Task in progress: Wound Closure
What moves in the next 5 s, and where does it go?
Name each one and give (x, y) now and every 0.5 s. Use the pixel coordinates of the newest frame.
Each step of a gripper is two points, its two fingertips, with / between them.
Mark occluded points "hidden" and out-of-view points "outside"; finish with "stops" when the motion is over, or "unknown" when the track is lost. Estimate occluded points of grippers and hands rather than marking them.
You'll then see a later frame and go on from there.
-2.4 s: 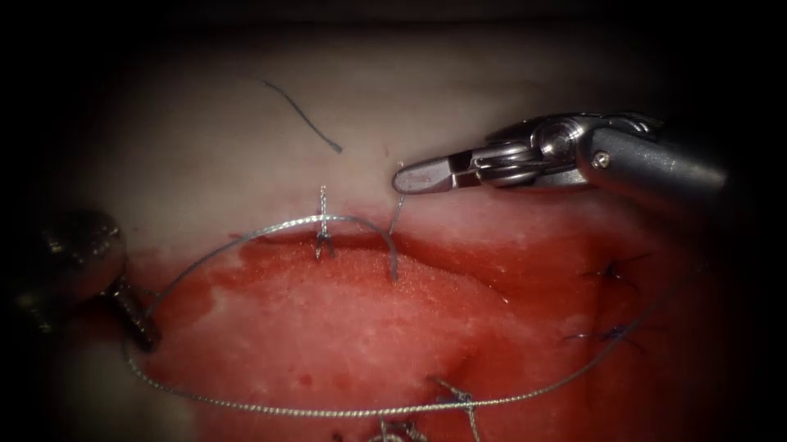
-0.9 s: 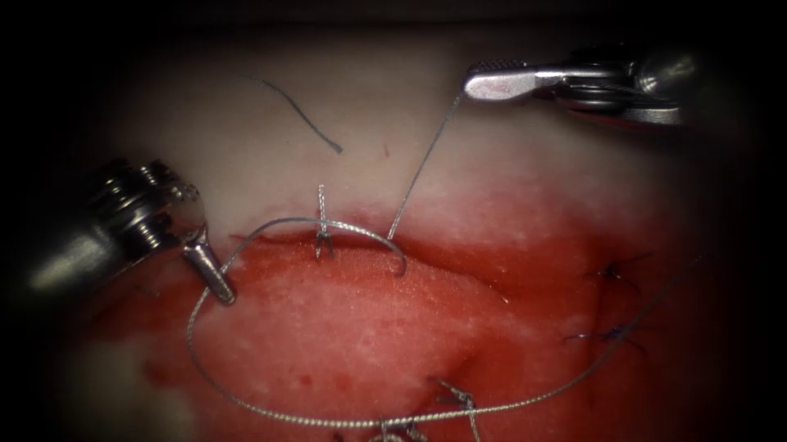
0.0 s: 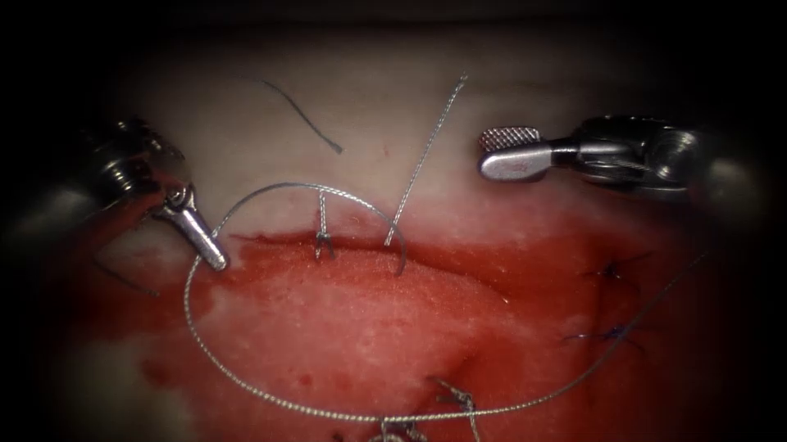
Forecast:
braided suture thread: (385, 291) (384, 285) (384, 280) (384, 282) (385, 275) (396, 267) (421, 254) (435, 255) (410, 256) (384, 251) (406, 257)
left gripper: (220, 268)/(226, 262) (230, 245)/(236, 239) (238, 227)/(245, 221) (239, 229)/(247, 223) (225, 223)/(246, 221) (209, 229)/(234, 232) (257, 241)/(268, 236) (288, 248)/(294, 242) (241, 260)/(248, 254) (206, 240)/(213, 232) (247, 237)/(255, 230)
right gripper: (481, 168)/(482, 140) (445, 191)/(446, 157) (408, 213)/(410, 173) (365, 227)/(375, 185) (360, 200)/(365, 186) (380, 182)/(383, 176) (424, 149)/(427, 143) (433, 142)/(436, 136) (427, 141)/(450, 120) (447, 117)/(464, 101) (356, 186)/(360, 179)

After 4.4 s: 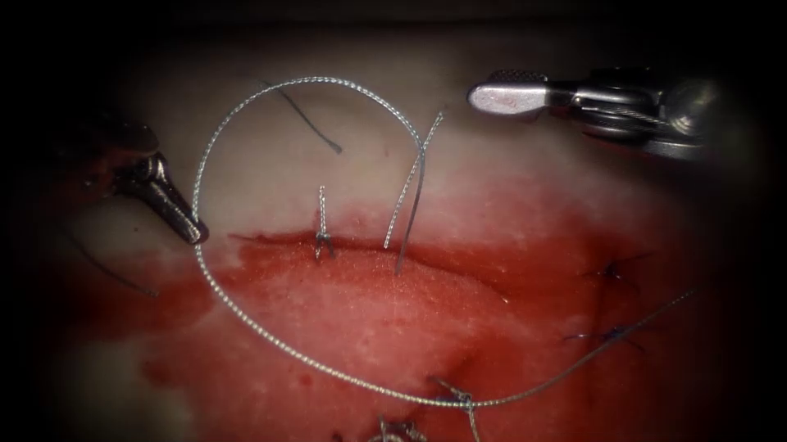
braided suture thread: (380, 250) (400, 252) (433, 276) (432, 289) (423, 297) (407, 303) (405, 301) (409, 299) (417, 297) stops
left gripper: (198, 242)/(205, 235) (236, 231)/(243, 223) (293, 264)/(299, 258) (310, 351)/(316, 344) (290, 371)/(298, 363) (262, 351)/(271, 343) (268, 345)/(277, 335) (292, 329)/(303, 318) (329, 315)/(340, 303) (323, 337)/(334, 326) (305, 314)/(316, 303)
right gripper: (469, 98)/(488, 80) (362, 192)/(365, 184) (334, 165)/(337, 157) (322, 102)/(326, 96) (312, 113)/(317, 104) (285, 199)/(289, 188) (264, 193)/(267, 181) (252, 198)/(253, 185) (247, 211)/(250, 188) (239, 205)/(248, 148) (242, 232)/(244, 190)

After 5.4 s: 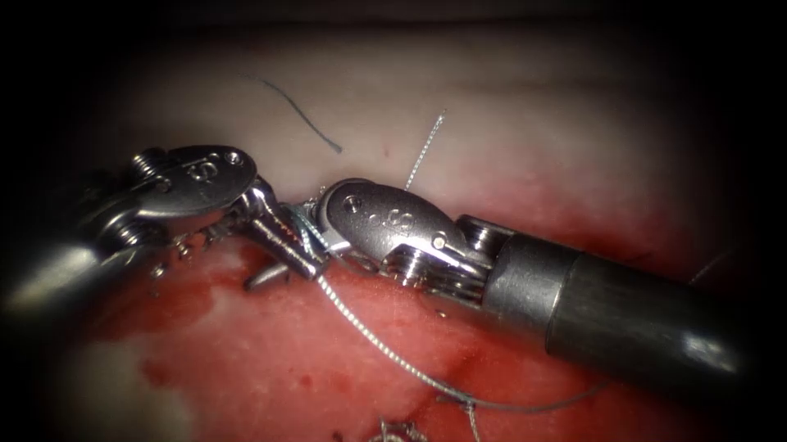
braided suture thread: (434, 289) (416, 269) (405, 269) (417, 276) (435, 276) (447, 271) (453, 266) (458, 265) (466, 262) (473, 258) (480, 254)
left gripper: (316, 277)/(327, 265) (267, 217)/(278, 206) (242, 250)/(252, 239) (261, 254)/(271, 244) (294, 266)/(303, 256) (319, 277)/(329, 268) (328, 281)/(338, 271) (341, 294)/(350, 284) (356, 306)/(364, 296) (369, 306)/(378, 296) (382, 306)/(391, 296)
right gripper: (246, 287)/(243, 230) (272, 301)/(253, 250) (287, 303)/(268, 271) (287, 293)/(280, 282) (301, 292)/(277, 246) (300, 255)/(275, 208) (293, 196)/(295, 184) (309, 182)/(314, 172) (343, 178)/(348, 169) (366, 177)/(371, 169) (390, 176)/(395, 168)

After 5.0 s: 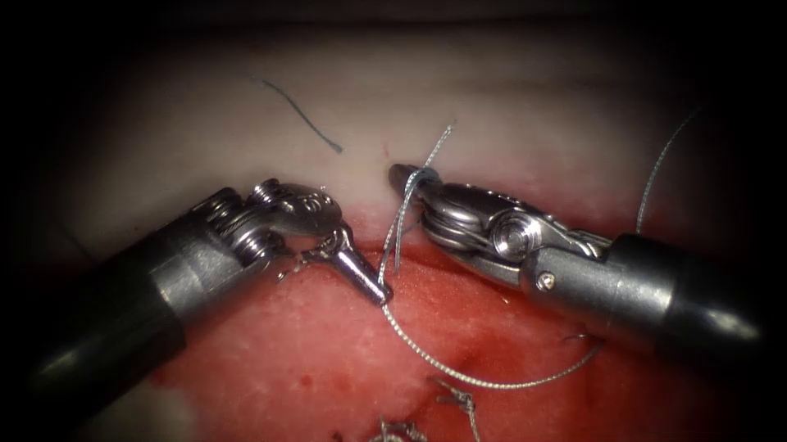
braided suture thread: (480, 254) (479, 255) (476, 256) (472, 257) (469, 254) (468, 251) (456, 249) (440, 235) (434, 226) stops
left gripper: (382, 306)/(391, 296) (381, 306)/(389, 297) (369, 303)/(378, 293) (355, 291)/(365, 281) (352, 280)/(361, 270) (348, 275)/(357, 265) (316, 233)/(325, 224) (317, 147)/(323, 139) (331, 99)/(336, 91) (331, 87)/(336, 80) (334, 73)/(338, 66)
right gripper: (390, 176)/(395, 168) (379, 181)/(384, 173) (369, 184)/(372, 175) (371, 186)/(374, 177) (371, 187)/(374, 178) (380, 182)/(385, 175) (376, 203)/(380, 195) (374, 228)/(379, 220) (384, 246)/(388, 237) (395, 264)/(398, 254) (401, 299)/(401, 287)

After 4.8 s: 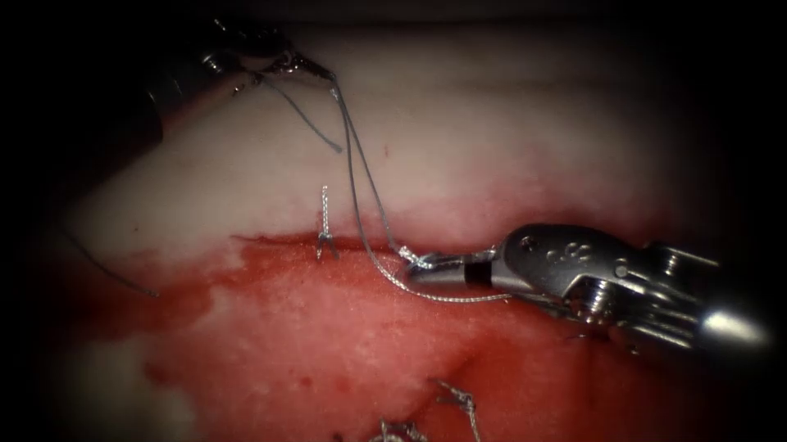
braided suture thread: (433, 226) (434, 220) (431, 215) (427, 210) (428, 209) (428, 209) (427, 210) (425, 210) (425, 210) stops
left gripper: (330, 82)/(334, 75) (339, 59)/(344, 52) (333, 42)/(338, 34) (327, 24)/(332, 17) (334, 18)/(339, 10) (335, 14)/(340, 7) (331, 12)/(336, 5) (326, 10)/(331, 4) (322, 10)/(327, 4) (319, 11)/(325, 4) (315, 11)/(323, 3)
right gripper: (405, 274)/(407, 263) (395, 338)/(392, 324) (382, 351)/(379, 338) (370, 364)/(367, 352) (366, 371)/(362, 359) (365, 375)/(362, 363) (365, 378)/(362, 365) (365, 381)/(361, 368) (364, 383)/(361, 371) (364, 385)/(360, 373) (370, 389)/(365, 361)

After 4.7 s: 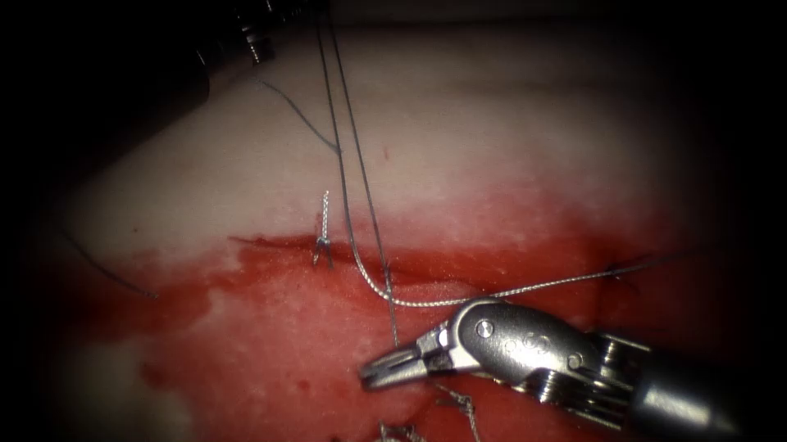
braided suture thread: (424, 210) (415, 211) (406, 212) (401, 212) (401, 211) (401, 210) (401, 210) (401, 210) (401, 210) (408, 214) (416, 218)
left gripper: (318, 11)/(325, 4) (312, 11)/(322, 3) (306, 10)/(320, 2) (303, 10)/(319, 1) (305, 10)/(320, 1) (306, 10)/(321, 1) (306, 10)/(321, 1) (306, 10)/(321, 1) (306, 10)/(321, 1) (320, 10)/(333, 2) (337, 11)/(348, 3)
right gripper: (364, 386)/(360, 373) (374, 392)/(368, 353) (385, 398)/(375, 334) (391, 401)/(380, 321) (390, 401)/(379, 321) (390, 400)/(379, 320) (390, 400)/(379, 320) (390, 400)/(379, 320) (390, 400)/(379, 320) (367, 411)/(355, 346) (339, 425)/(325, 378)

